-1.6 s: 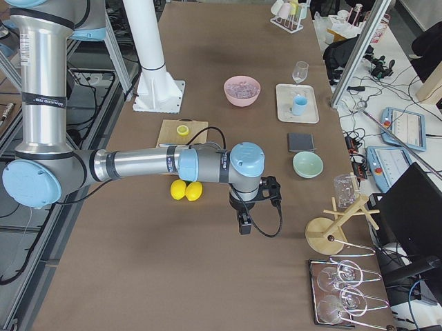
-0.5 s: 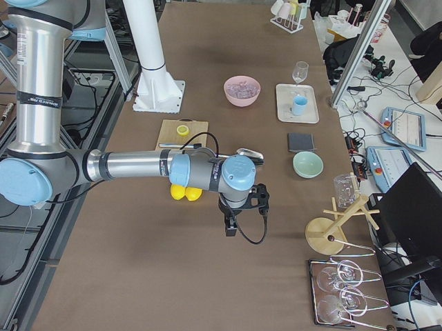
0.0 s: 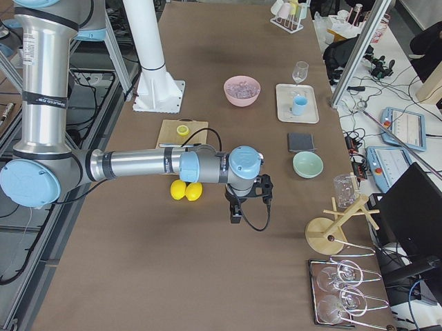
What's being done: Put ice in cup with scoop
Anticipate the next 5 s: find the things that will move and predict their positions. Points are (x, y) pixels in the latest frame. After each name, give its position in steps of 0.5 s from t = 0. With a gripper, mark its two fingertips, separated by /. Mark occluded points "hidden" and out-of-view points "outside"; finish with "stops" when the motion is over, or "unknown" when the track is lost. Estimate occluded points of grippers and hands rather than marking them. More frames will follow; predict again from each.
metal scoop: (247, 157) (247, 157) (247, 157) (247, 157) (247, 158) (247, 158) (248, 155) (252, 146) (256, 138) (258, 128) (260, 119)
robot's left gripper: outside (247, 1)/(246, 6) (249, 11)/(246, 16) (250, 26)/(242, 29) (245, 44)/(234, 45) (242, 54)/(229, 55) (238, 65)/(225, 65) (243, 77)/(230, 79) (246, 85)/(233, 87) stops
robot's right gripper: (233, 190)/(234, 213) (237, 169)/(236, 190) (238, 149)/(237, 166) (228, 142)/(226, 158) (224, 147)/(222, 162) (223, 150)/(221, 164) (222, 156)/(221, 161) (224, 151)/(224, 155) (230, 143)/(230, 147) (239, 135)/(241, 138) (244, 129)/(249, 131)

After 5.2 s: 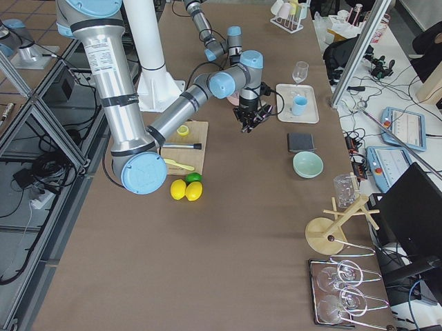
metal scoop: (261, 114) (252, 102) (247, 93) (246, 90) (245, 88) (244, 89) (243, 90) stops
robot's right gripper: (244, 125)/(248, 126) (241, 118)/(246, 119) (239, 108)/(244, 109) (239, 98)/(243, 99) (242, 94)/(246, 95) (237, 95)/(241, 96) (238, 96)/(242, 97) (237, 97)/(242, 98) (239, 99)/(243, 100) stops

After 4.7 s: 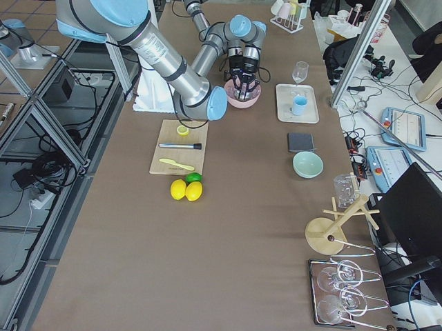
metal scoop: (242, 93) (242, 93) (242, 93) (243, 91) (244, 90) (245, 88) (245, 87) (245, 86) (247, 83) (254, 78) (261, 73)
robot's right gripper: (238, 100)/(243, 101) (238, 101)/(242, 102) (238, 102)/(242, 103) (238, 102)/(242, 103) (239, 101)/(243, 102) (238, 101)/(242, 102) (239, 101)/(242, 102) (239, 100)/(242, 101) (238, 99)/(242, 99) (237, 97)/(241, 98) (243, 90)/(247, 91)

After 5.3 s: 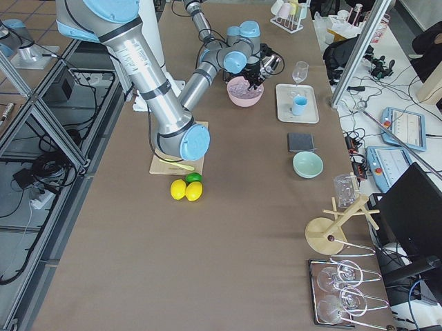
metal scoop: (267, 69) (280, 80) (292, 90) (292, 94) (293, 97) (291, 98) (288, 99) (288, 97) (289, 96) (285, 99) (279, 105)
robot's left gripper: (243, 88)/(229, 89) (243, 88)/(229, 89) (243, 88)/(229, 89) (243, 87)/(229, 88) (242, 87)/(228, 88) (242, 87)/(228, 88) (242, 87)/(228, 88) (242, 87)/(228, 88) (243, 80)/(229, 80) (252, 70)/(239, 72) (263, 51)/(253, 56)
robot's right gripper: (251, 87)/(254, 89) (262, 94)/(265, 96) (274, 104)/(277, 107) (277, 107)/(279, 109) (275, 103)/(277, 106) (268, 99)/(270, 102) (267, 99)/(269, 102) (270, 97)/(272, 99) (272, 95)/(274, 98) (274, 93)/(277, 95) (266, 97)/(269, 100)

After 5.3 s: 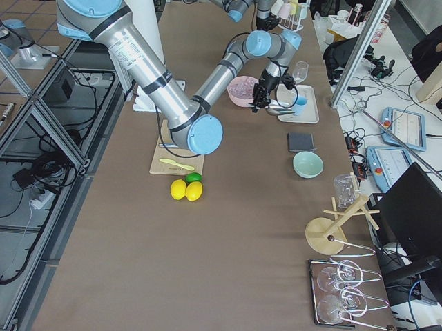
metal scoop: (275, 108) (265, 127) (257, 143) (256, 147) (256, 151) (255, 154) (250, 153) stops
robot's left gripper: (262, 40)/(255, 46) (257, 21)/(254, 27) (253, 2)/(254, 7) outside/(254, 1) outside/(251, 0) stops
robot's right gripper: (253, 109)/(254, 112) (237, 131)/(238, 135) (231, 147)/(231, 150) (233, 154)/(233, 157) (231, 152)/(231, 155) (227, 149)/(227, 152) (225, 148)/(224, 152) (231, 140)/(229, 153) (252, 140)/(253, 157) (257, 175)/(263, 195) (240, 213)/(240, 238)

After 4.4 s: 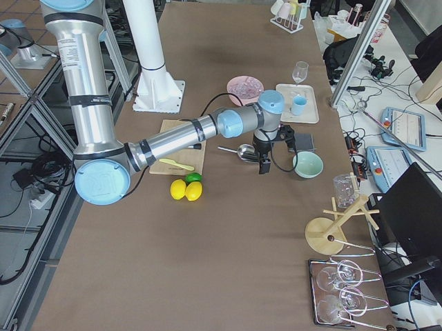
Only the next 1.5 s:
robot's right gripper: (257, 168)/(263, 187) (243, 208)/(245, 232) (234, 221)/(236, 246) (234, 221)/(236, 246)

